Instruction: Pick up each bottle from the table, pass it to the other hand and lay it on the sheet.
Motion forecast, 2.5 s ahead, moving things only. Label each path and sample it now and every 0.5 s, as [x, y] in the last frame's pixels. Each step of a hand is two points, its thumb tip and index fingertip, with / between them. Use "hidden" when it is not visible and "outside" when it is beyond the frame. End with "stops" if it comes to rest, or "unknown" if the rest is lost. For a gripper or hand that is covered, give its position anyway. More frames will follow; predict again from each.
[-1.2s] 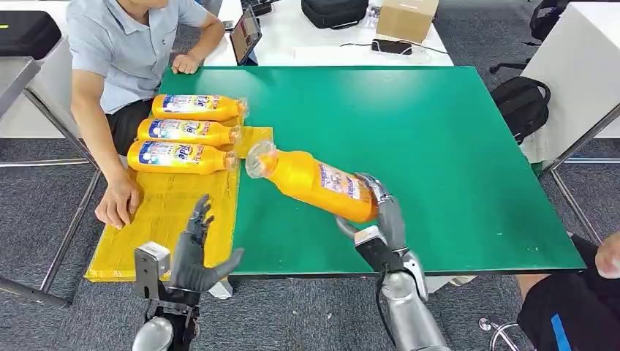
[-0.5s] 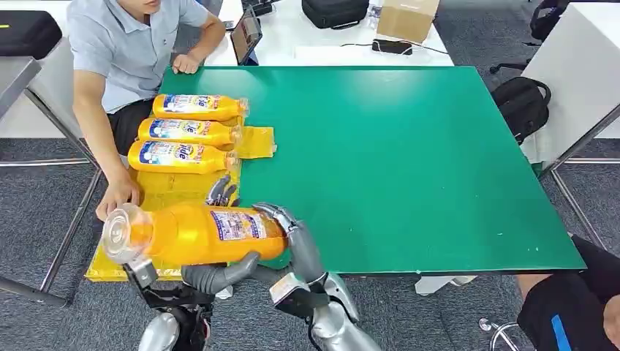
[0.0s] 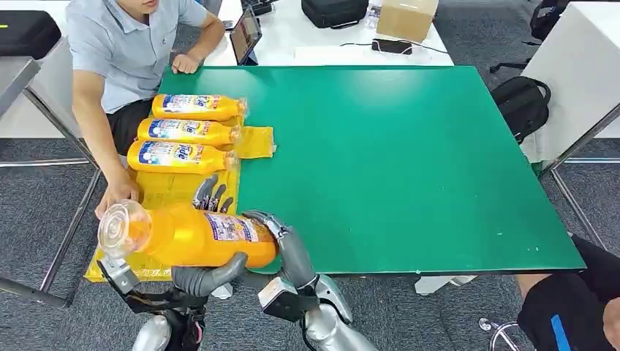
orange detergent bottle: [191, 238] [181, 233] [184, 228] [190, 212] [183, 205] [182, 207]
left robot hand: [244, 255]/[214, 176] [219, 250]/[195, 205] [217, 245]/[190, 207] [211, 238]/[165, 207] [199, 221]/[177, 188] [199, 216]/[188, 184]
right robot hand: [239, 272]/[243, 213] [232, 283]/[243, 218] [237, 297]/[234, 228] [236, 320]/[215, 237] [235, 327]/[207, 240] [236, 329]/[205, 241]
human hand of person in gray shirt on the left: [136, 202]/[121, 215] [136, 198]/[122, 215] [129, 203]/[118, 224] [113, 209]/[106, 218] [111, 214]/[105, 224] [110, 215]/[105, 225]
human hand of person in black shorts: [607, 315]/[614, 334] [604, 310]/[612, 331] outside [590, 337]/[554, 344] [543, 324]/[523, 336] [548, 302]/[539, 311]

